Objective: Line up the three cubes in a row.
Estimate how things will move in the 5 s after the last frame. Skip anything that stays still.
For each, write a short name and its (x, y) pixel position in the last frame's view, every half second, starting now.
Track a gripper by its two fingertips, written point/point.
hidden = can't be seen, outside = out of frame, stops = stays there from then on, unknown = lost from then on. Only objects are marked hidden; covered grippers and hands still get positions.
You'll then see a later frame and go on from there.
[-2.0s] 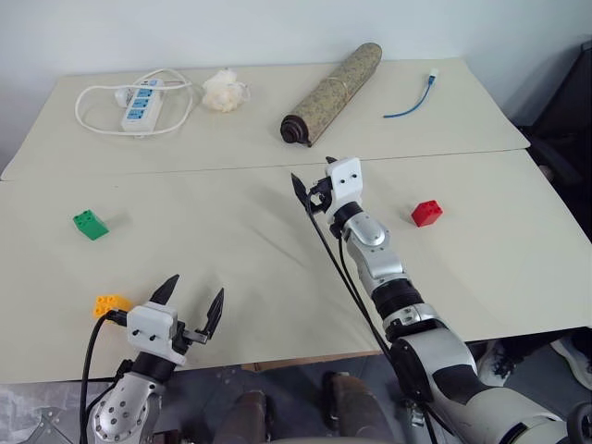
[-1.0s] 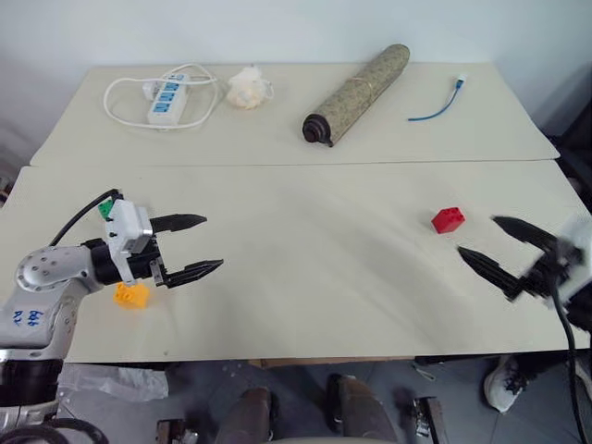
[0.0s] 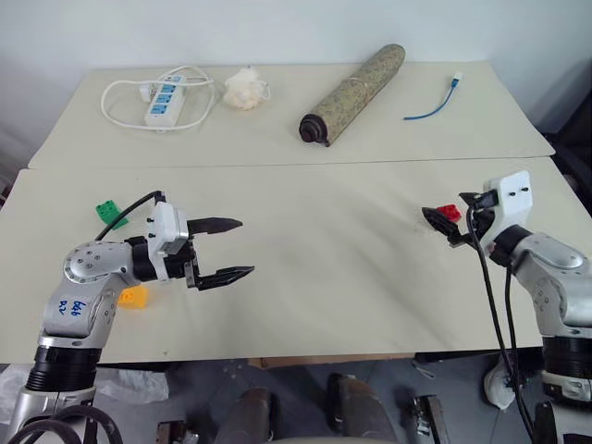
red cube: (446, 216) (442, 216) (392, 232) (328, 253) (354, 268) (354, 268) (351, 268) (358, 270) stops
left gripper: (243, 223)/(255, 267) (246, 218)/(259, 264) (236, 222)/(253, 267) (223, 228)/(245, 272) (217, 226)/(240, 270) (215, 223)/(237, 267) (36, 311)/(58, 312) (4, 285)/(59, 278) (37, 226)/(94, 218) (78, 213)/(123, 206) (102, 212)/(125, 203)
right gripper: (422, 207)/(459, 194) (424, 217)/(456, 205) (381, 239)/(396, 222) (323, 265)/(326, 240) (349, 277)/(352, 253) (353, 287)/(351, 251) (346, 272)/(346, 221) (354, 283)/(352, 228) (351, 292)/(346, 237) (345, 288)/(341, 233) (340, 287)/(337, 231)

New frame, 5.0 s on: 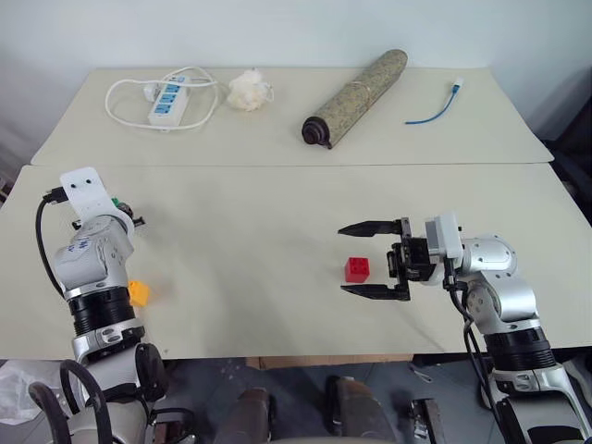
green cube: (114, 212) (197, 210) (290, 253) (290, 261) (290, 268) (297, 270) (292, 271) (292, 271) (292, 271) (289, 270) (288, 269)
yellow cube: (131, 292) (131, 292) hidden hidden (130, 293) (137, 290) (131, 294) (134, 293) (196, 268) (220, 270) (221, 270)
left gripper: (102, 212)/(125, 203) (191, 203)/(209, 211) (285, 232)/(290, 259) (263, 220)/(272, 256) (240, 208)/(253, 253) (19, 333)/(66, 339) (117, 303)/(158, 315) (123, 295)/(156, 292) (196, 259)/(212, 278) (216, 251)/(224, 283) (208, 241)/(213, 281)
right gripper: (340, 287)/(337, 231) (367, 279)/(372, 228) (391, 279)/(400, 230) (372, 287)/(377, 236) (353, 294)/(354, 241) (322, 310)/(312, 245) (324, 312)/(311, 249) (327, 313)/(315, 253) (347, 298)/(346, 244) (361, 298)/(365, 246) (367, 302)/(373, 252)

